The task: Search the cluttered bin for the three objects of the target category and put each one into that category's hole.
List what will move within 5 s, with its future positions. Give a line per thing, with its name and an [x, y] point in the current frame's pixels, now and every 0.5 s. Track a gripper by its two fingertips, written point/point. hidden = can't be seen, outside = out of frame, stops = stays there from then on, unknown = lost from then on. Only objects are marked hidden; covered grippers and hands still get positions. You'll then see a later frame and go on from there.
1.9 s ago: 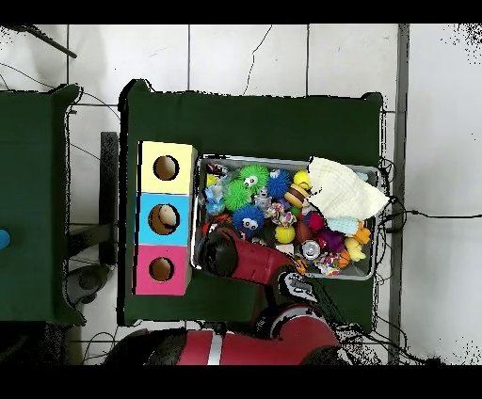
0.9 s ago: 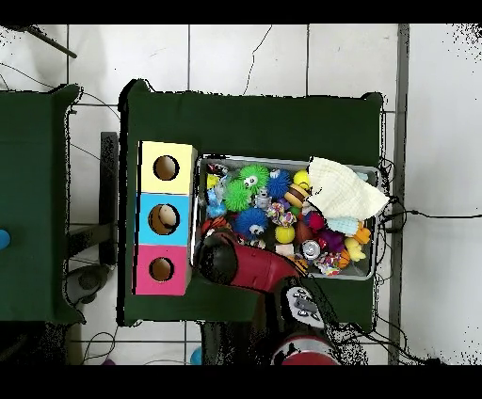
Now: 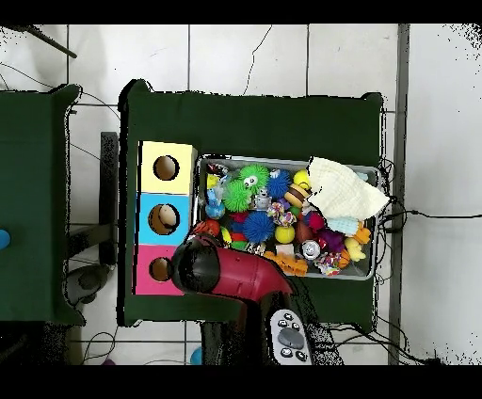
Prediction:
orange striped tiger toy: [203, 231] [185, 234] [174, 242] [166, 249] [158, 254] [161, 260] [164, 263] [164, 263] [164, 263] [163, 263] [155, 266]
gripper: [210, 238]/[212, 239] [191, 242]/[193, 242] [182, 249]/[185, 250] [175, 256]/[178, 257] [165, 260]/[168, 261] [168, 267]/[171, 268] [173, 270]/[175, 271] [173, 270]/[175, 270] [172, 270]/[175, 270] [171, 270]/[173, 270] [161, 273]/[163, 274]

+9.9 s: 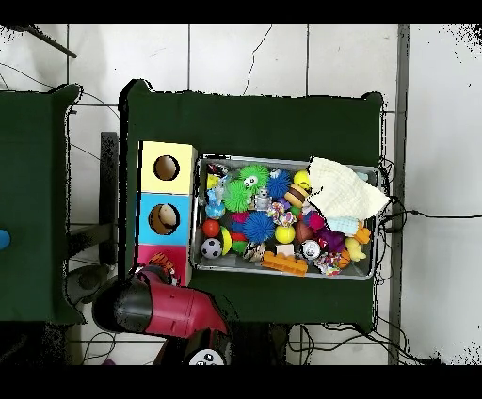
gripper: [157, 266]/[172, 271] [157, 267]/[172, 271] [156, 268]/[171, 272] [148, 283]/[164, 288] [139, 288]/[156, 294] [150, 260]/[167, 265] [179, 244]/[184, 246] [179, 246]/[179, 246] [172, 246]/[172, 246] [157, 251]/[157, 251] [159, 265]/[159, 265]

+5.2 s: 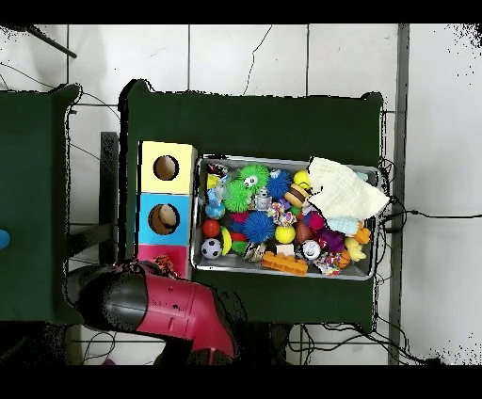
gripper: [160, 268]/[160, 268] [160, 275]/[160, 275] [165, 269]/[165, 269] [169, 266]/[169, 266] [166, 269]/[166, 269] [171, 269]/[171, 269] [169, 269]/[169, 269] [158, 280]/[158, 280] [168, 268]/[168, 268] [212, 249]/[212, 249] [237, 237]/[237, 237]

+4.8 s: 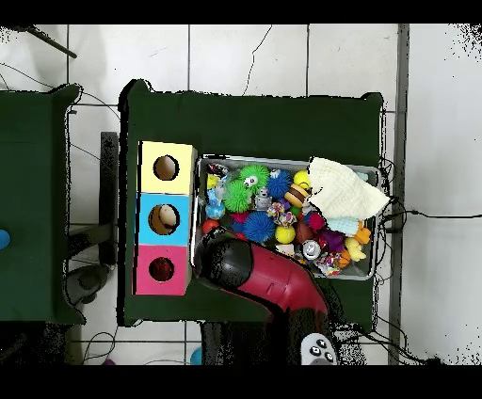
gripper: [231, 240]/[231, 240] [253, 233]/[253, 233] [278, 240]/[278, 240] [294, 251]/[294, 251] [306, 251]/[306, 251] [320, 248]/[320, 248] [324, 249]/[324, 249] [324, 248]/[324, 248] [332, 248]/[332, 248] [332, 249]/[332, 249] [328, 246]/[328, 246]

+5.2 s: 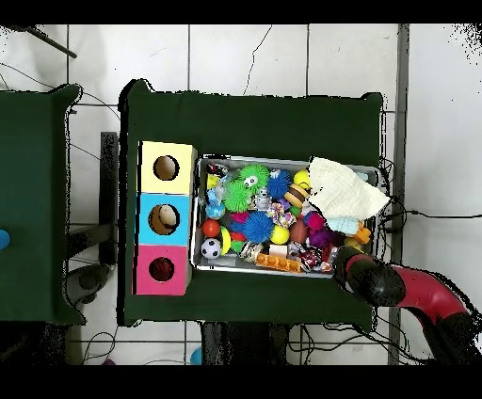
small soda can: [310, 257] [311, 255] [312, 254] [311, 252] [311, 251] [311, 251] [311, 248] [312, 244] [316, 245] [319, 247] [320, 245]
cream cloth: [346, 190] [346, 190] [346, 190] [346, 190] [346, 190] [346, 190] [347, 188] [348, 185] [348, 183] [346, 181] [345, 179]
gripper: [327, 244]/[327, 244] [321, 240]/[332, 243] [321, 239]/[333, 242] [320, 238]/[331, 240] [320, 235]/[331, 238] [320, 234]/[331, 236] [323, 227]/[335, 228] [324, 220]/[335, 221] [326, 218]/[338, 219] [334, 214]/[347, 216] [350, 194]/[364, 196]

